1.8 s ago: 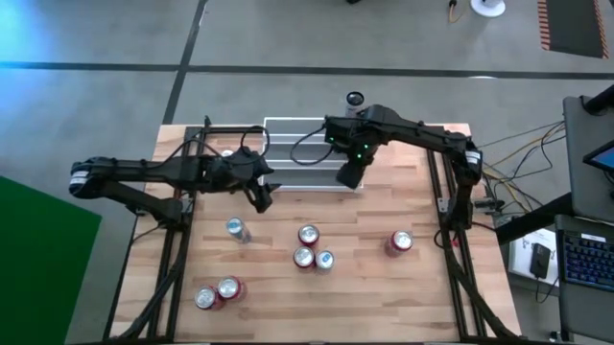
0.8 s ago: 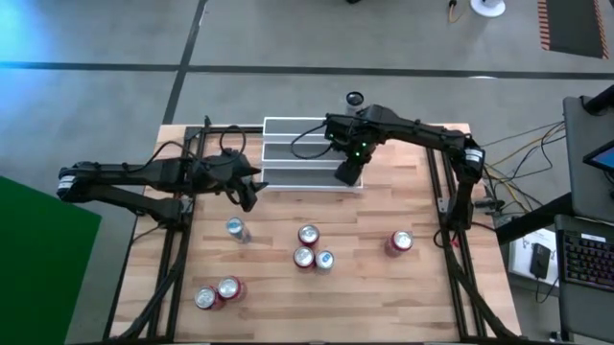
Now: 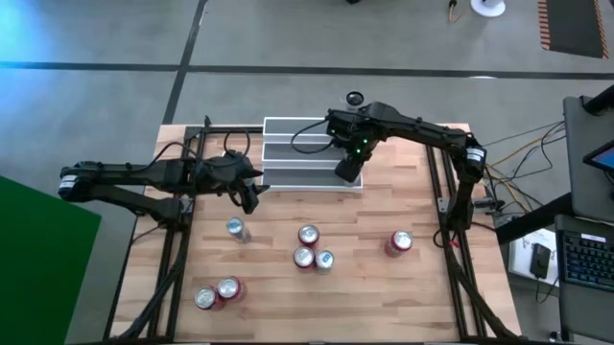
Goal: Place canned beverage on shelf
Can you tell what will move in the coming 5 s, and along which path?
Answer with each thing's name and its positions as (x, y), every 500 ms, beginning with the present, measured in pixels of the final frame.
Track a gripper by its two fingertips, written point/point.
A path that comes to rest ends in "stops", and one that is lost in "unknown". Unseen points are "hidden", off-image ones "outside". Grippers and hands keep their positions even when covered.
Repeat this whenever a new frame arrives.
robot's left gripper: (263, 174)/(269, 186) (262, 172)/(268, 183) (263, 169)/(269, 181) (266, 175)/(272, 185) (281, 182)/(288, 191) (294, 198)/(300, 206) (292, 202)/(299, 211) (279, 205)/(287, 215) (289, 202)/(298, 210) (293, 199)/(300, 207) (287, 196)/(292, 206)
robot's right gripper: (348, 171)/(357, 157) (349, 165)/(361, 151) (365, 154)/(379, 141) (371, 194)/(385, 180) (386, 229)/(401, 217) (398, 251)/(416, 237) (413, 267)/(432, 256) (399, 256)/(415, 242) (398, 242)/(411, 225) (402, 242)/(417, 226) (410, 253)/(426, 238)

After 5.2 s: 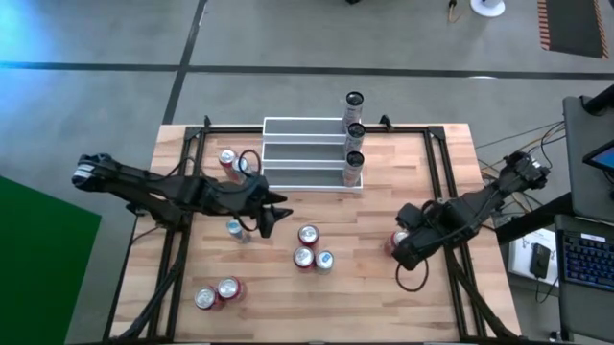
red soda can: (398, 243) (400, 242) (402, 241) (383, 238) (359, 235) (323, 203) (319, 170) (319, 159) (317, 153) (319, 155) (323, 160)
robot's left gripper: (287, 200)/(292, 211) (282, 202)/(286, 213) (279, 199)/(284, 210) (278, 195)/(284, 206) (270, 179)/(276, 191) (251, 171)/(257, 183) (245, 164)/(251, 176) (281, 155)/(286, 167) (309, 147)/(314, 168) (315, 144)/(319, 164) (323, 152)/(323, 170)
robot's right gripper: (403, 251)/(417, 234) (396, 250)/(412, 232) (395, 247)/(410, 233) (393, 243)/(404, 231) (362, 236)/(369, 218) (324, 204)/(330, 187) (323, 170)/(330, 154) (324, 163)/(328, 146) (323, 157)/(326, 139) (325, 157)/(328, 139) (324, 162)/(327, 144)

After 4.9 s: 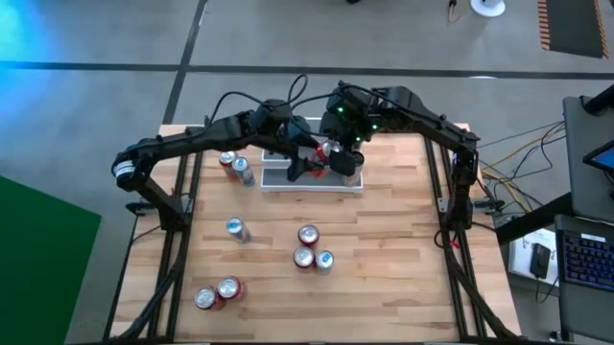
red soda can: (322, 159) (324, 161) (325, 151) (326, 132) (327, 114) stops
robot's left gripper: (322, 150)/(323, 169) (324, 153)/(324, 169) (323, 148)/(323, 164) (321, 113)/(324, 129) (324, 107)/(327, 121) (326, 107)/(330, 121) (324, 110)/(326, 124) (322, 104)/(326, 121) (315, 91)/(320, 109) (282, 115)/(289, 132) (272, 144)/(277, 164)
robot's right gripper: (325, 162)/(328, 144) (324, 161)/(327, 144) (323, 160)/(328, 142) (342, 126)/(353, 106) (368, 124)/(381, 106) (368, 125)/(382, 106) (370, 119)/(385, 101) (364, 120)/(379, 102) (363, 120)/(379, 102) (344, 142)/(355, 126) (323, 187)/(334, 171)

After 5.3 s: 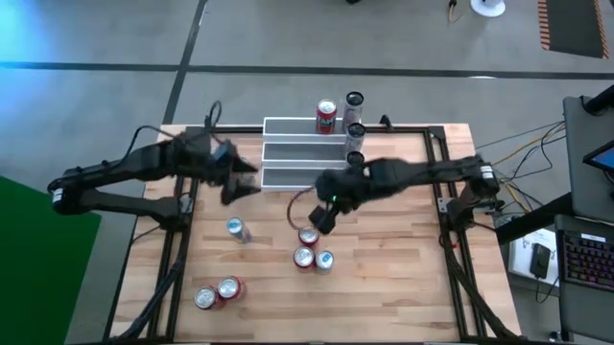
red soda can: (231, 289) (231, 289) (231, 289) (231, 289) (231, 289) (231, 289) (231, 289) (232, 289) (236, 287) (243, 282) (250, 241)
robot's left gripper: (258, 173)/(260, 191) (230, 222)/(232, 235) (221, 260)/(224, 273) (223, 274)/(229, 291) (224, 273)/(231, 298) (225, 274)/(229, 300) (212, 269)/(216, 293) (213, 266)/(218, 287) (222, 263)/(228, 284) (224, 253)/(232, 274) (225, 223)/(234, 244)
robot's right gripper: (315, 220)/(329, 205) (277, 242)/(285, 222) (257, 257)/(262, 236) (259, 262)/(262, 240) (268, 265)/(271, 242) (257, 277)/(256, 254) (241, 295)/(237, 272) (238, 298)/(233, 275) (239, 297)/(235, 274) (241, 292)/(238, 273) (247, 258)/(249, 238)

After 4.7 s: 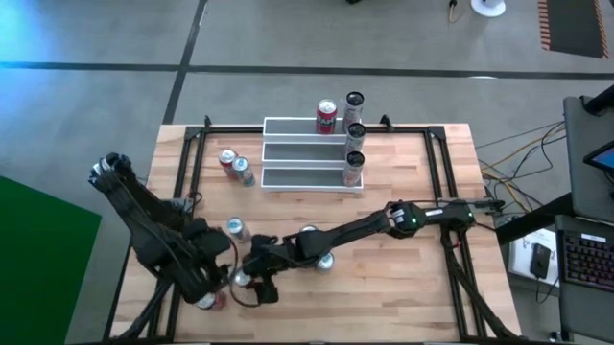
red soda can: (246, 280) (253, 216) (260, 200) (262, 199) (264, 199) (269, 198) (291, 177) (307, 145) (322, 141) (327, 146) (326, 146)
robot's left gripper: (222, 242)/(231, 263) (228, 214)/(237, 235) (241, 190)/(257, 217) (256, 189)/(266, 214) (261, 187)/(272, 212) (265, 188)/(274, 209) (287, 167)/(295, 188) (310, 137)/(313, 155) (326, 133)/(326, 149) (331, 138)/(331, 153) (329, 140)/(329, 154)
robot's right gripper: (245, 285)/(244, 266) (250, 224)/(256, 204) (258, 203)/(266, 182) (259, 206)/(266, 185) (262, 209)/(267, 187) (266, 211)/(271, 188) (324, 184)/(336, 157) (351, 152)/(369, 128) (365, 119)/(388, 100) (377, 111)/(400, 93) (381, 106)/(404, 89)

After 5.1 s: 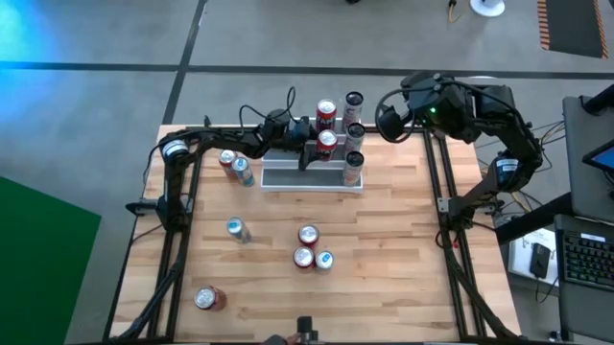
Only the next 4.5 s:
robot's left gripper: (329, 140)/(330, 155) (328, 137)/(329, 154) (325, 138)/(326, 155) (317, 131)/(319, 149) (306, 140)/(307, 157) (310, 155)/(309, 170) (310, 152)/(310, 168) (314, 153)/(314, 168) (312, 156)/(311, 171) (313, 158)/(313, 173)
robot's right gripper: (381, 106)/(404, 89) (379, 106)/(403, 89) (376, 104)/(400, 88) (372, 107)/(395, 90) (368, 108)/(391, 91) (365, 109)/(388, 93) stops

